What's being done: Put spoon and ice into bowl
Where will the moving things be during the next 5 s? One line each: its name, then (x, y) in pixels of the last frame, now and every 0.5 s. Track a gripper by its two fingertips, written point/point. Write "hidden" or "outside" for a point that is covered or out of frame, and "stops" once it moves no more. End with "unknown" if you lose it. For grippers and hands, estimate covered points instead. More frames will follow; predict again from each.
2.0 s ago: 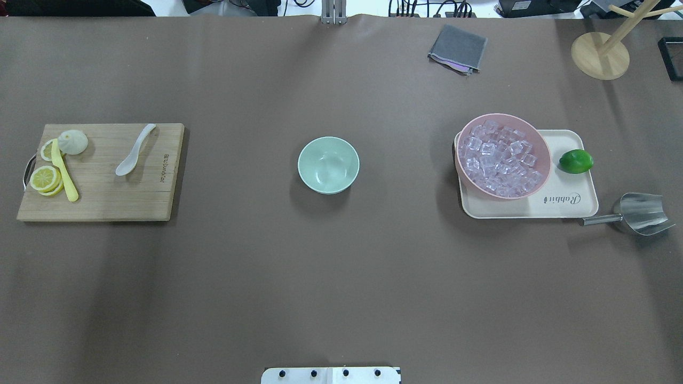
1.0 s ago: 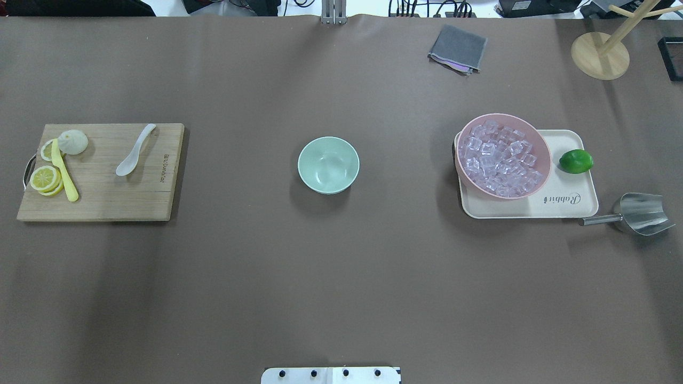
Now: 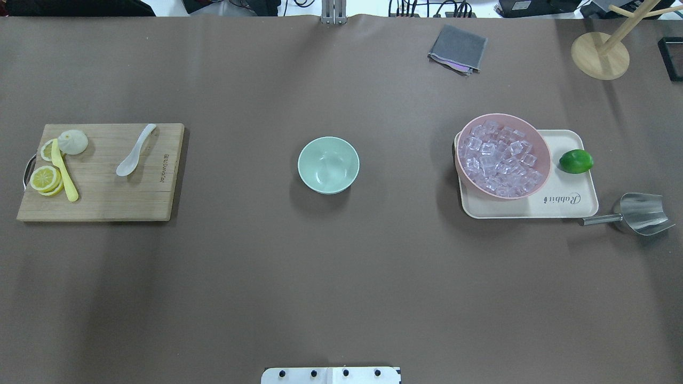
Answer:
robot's left gripper: outside outside outside outside outside/(12, 135) (29, 113)/(63, 125) (50, 111)/(84, 124) (56, 113)/(90, 125) stops
robot's right gripper: outside outside outside outside (657, 147)/outside (555, 130)/(585, 136) (495, 152)/(524, 161) (484, 163)/(509, 173) (482, 165)/(502, 173) stops

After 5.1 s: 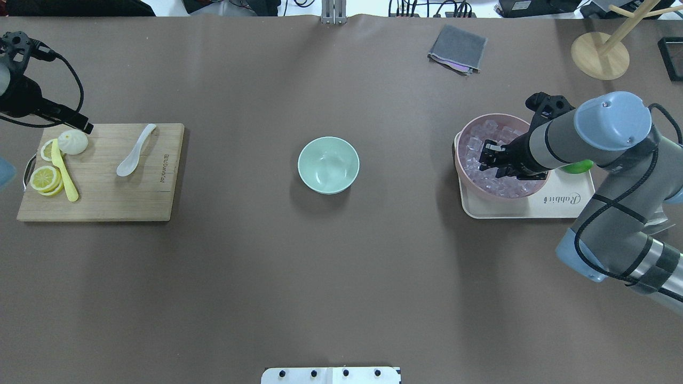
white ceramic spoon: (134, 151) (134, 151) (134, 151) (134, 151) (134, 151) (134, 151) (135, 152) (143, 151) (178, 142) (308, 157) (338, 153)
clear ice cube: (488, 169) (468, 163) (447, 158) (427, 152) (362, 156) (341, 170) (322, 170) stops
robot's left gripper: (56, 118)/(90, 130) (56, 118)/(90, 129) (58, 118)/(92, 129) (61, 119)/(96, 129) (82, 119)/(116, 128) (108, 136)/(142, 145) (122, 145)/(152, 153) (142, 147)/(148, 149) (183, 134)/(189, 135) (303, 148)/(310, 147) (336, 140)/(343, 140)
robot's right gripper: (482, 167)/(498, 174) (484, 169)/(497, 174) (481, 156)/(494, 162) (427, 145)/(441, 153) (359, 149)/(372, 157) (337, 147)/(349, 157) (346, 118)/(379, 144) (382, 119)/(417, 144) (428, 133)/(465, 156) (484, 156)/(523, 174) (517, 160)/(558, 176)

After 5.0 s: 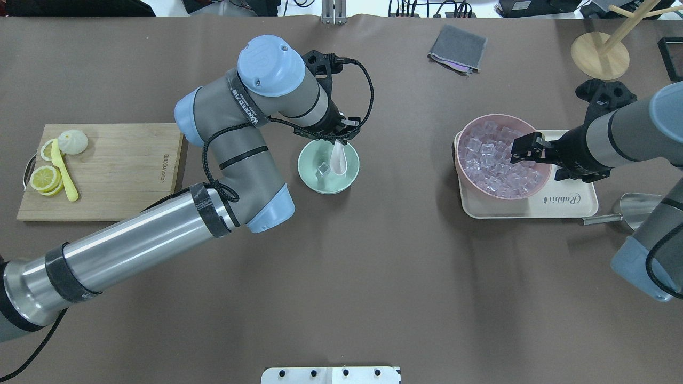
robot's left gripper: (336, 141)/(343, 141) (319, 146)/(342, 146) (280, 130)/(318, 133) (148, 106)/(185, 120) outside/(36, 139) outside outside outside outside outside outside
robot's right gripper: (514, 160)/(555, 175) (544, 163)/(586, 178) (584, 160)/(628, 170) (658, 161)/outside outside outside outside outside stops

